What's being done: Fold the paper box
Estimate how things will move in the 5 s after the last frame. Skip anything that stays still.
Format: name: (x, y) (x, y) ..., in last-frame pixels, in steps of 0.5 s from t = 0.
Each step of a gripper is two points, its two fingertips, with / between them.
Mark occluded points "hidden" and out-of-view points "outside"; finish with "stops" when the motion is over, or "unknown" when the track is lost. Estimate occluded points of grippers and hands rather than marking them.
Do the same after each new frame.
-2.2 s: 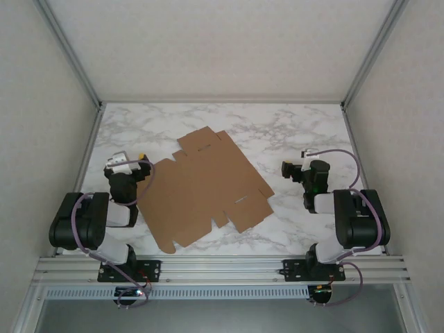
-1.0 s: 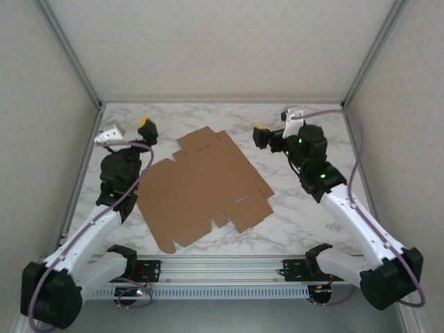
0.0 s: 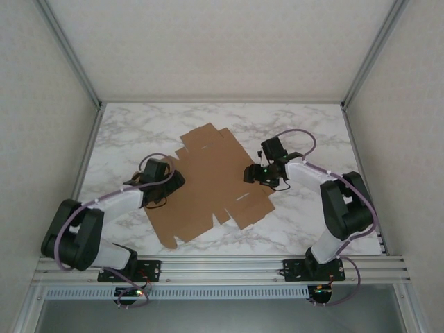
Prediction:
brown cardboard box blank: (203, 185) (205, 175) (202, 173) (197, 173) (195, 172) (198, 170) (200, 167) (202, 164) (203, 160) (212, 143) (255, 111)
robot's left gripper: (164, 192)/(179, 180) (166, 177)/(182, 165) (164, 174)/(182, 164) (164, 174)/(182, 165) (166, 173)/(184, 165) (172, 158)/(195, 157) (228, 193)/(245, 214) (226, 191)/(236, 201) (230, 194)/(230, 194) (220, 178)/(221, 178) (232, 150)/(233, 150)
robot's right gripper: (247, 179)/(261, 182) (260, 175)/(278, 182) (249, 185)/(264, 191) (245, 186)/(255, 195) (247, 191)/(248, 194) (250, 190)/(250, 190) (255, 188)/(255, 188) (256, 186)/(256, 186) (256, 180)/(257, 182) (275, 149)/(283, 162) (312, 149)/(328, 161)

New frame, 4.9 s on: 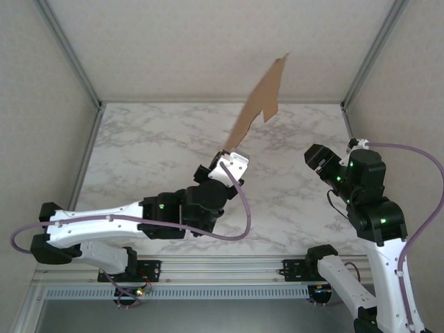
brown cardboard box blank: (255, 109) (258, 121) (248, 175) (246, 186) (231, 180) (223, 178) (222, 178) (219, 175) (214, 171) (211, 168) (211, 167)
robot's left gripper: (229, 152)/(229, 152) (176, 114)/(177, 115) (193, 158)/(195, 158) (183, 153)/(186, 152) (176, 132)/(180, 130) (190, 158)/(192, 156) (196, 177)/(198, 175) (189, 177)/(192, 175) (186, 170)/(189, 168) (181, 165)/(184, 164) (179, 166)/(183, 164)
robot's right gripper: (311, 149)/(326, 161) (303, 145)/(319, 155) (279, 157)/(295, 166) (266, 186)/(266, 186) (246, 192)/(246, 192) (229, 155)/(235, 158) (260, 113)/(271, 118) (260, 124)/(273, 130) (259, 126)/(270, 132) (261, 132)/(266, 136) (259, 134)/(260, 134)

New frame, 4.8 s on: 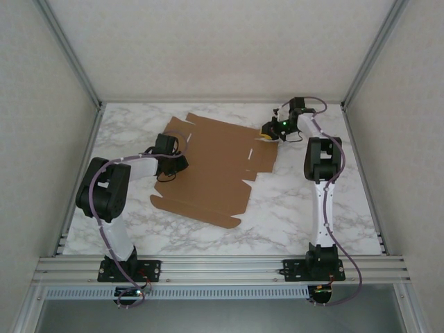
brown cardboard box blank: (211, 168) (211, 166) (211, 165) (213, 165) (214, 165) (212, 168) (210, 170) (208, 172) (204, 173) (200, 173) (203, 168)
robot's left gripper: (181, 165)/(184, 164) (180, 143)/(186, 138) (205, 118)/(214, 103) (210, 119)/(217, 102) (206, 125)/(213, 108) (202, 121)/(210, 104) (198, 120)/(207, 103) (205, 123)/(213, 111) (207, 128)/(213, 119) (210, 121)/(210, 121) (208, 122)/(208, 122)
robot's right gripper: (260, 134)/(260, 135) (260, 127)/(261, 127) (257, 123)/(258, 123) (258, 124)/(260, 123) (258, 125)/(261, 122) (255, 130)/(258, 126) (252, 135)/(255, 130) (251, 136)/(255, 130) (252, 136)/(255, 129) (252, 136)/(256, 129) (261, 104)/(264, 103)

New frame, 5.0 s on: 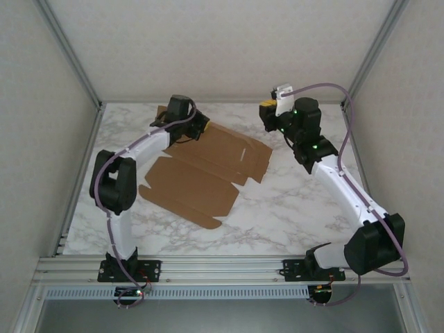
robot's left gripper: (208, 122)/(208, 122) (202, 120)/(202, 120) (198, 126)/(198, 126) (197, 126)/(197, 125) (194, 124)/(194, 124) (194, 124)/(195, 124) (195, 115)/(195, 114) (194, 118)/(194, 117) stops
robot's right gripper: (261, 105)/(264, 104) (254, 130)/(260, 132) (243, 132)/(251, 142) (235, 124)/(239, 134) (232, 126)/(232, 127) (239, 126)/(244, 137) (252, 140)/(260, 145) (243, 153)/(252, 157) (236, 154)/(244, 159) (229, 151)/(236, 156) (222, 155)/(230, 159)

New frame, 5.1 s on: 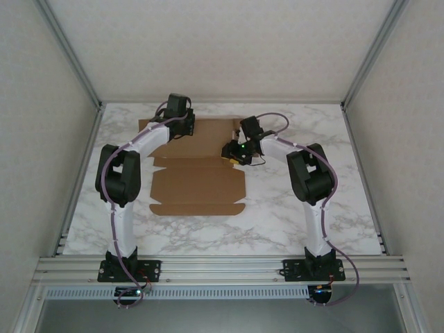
robot's left gripper: (192, 119)/(192, 119) (194, 117)/(194, 116) (193, 114)/(193, 114) (193, 117)/(193, 117) (195, 123)/(195, 123) (193, 124)/(193, 124) (195, 122)/(195, 122) (195, 121)/(196, 121) (196, 122)/(196, 122) (192, 127)/(192, 127) (196, 135)/(196, 135)
robot's right gripper: (223, 157)/(231, 161) (225, 157)/(234, 159) (231, 159)/(241, 160) (241, 144)/(249, 145) (257, 138)/(261, 140) (277, 129)/(284, 130) (256, 144)/(261, 141) (243, 150)/(248, 145) (234, 147)/(240, 140) (232, 148)/(241, 141) (238, 157)/(247, 151)

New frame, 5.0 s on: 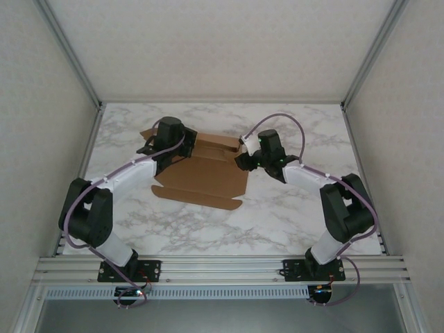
robot's right gripper: (237, 157)/(246, 151) (239, 156)/(249, 150) (240, 151)/(251, 146) (237, 157)/(250, 151) (234, 147)/(247, 140) (235, 144)/(246, 139) (240, 142)/(245, 140) (243, 139)/(245, 139) (238, 149)/(256, 145) (249, 145)/(265, 141) (238, 151)/(253, 146)

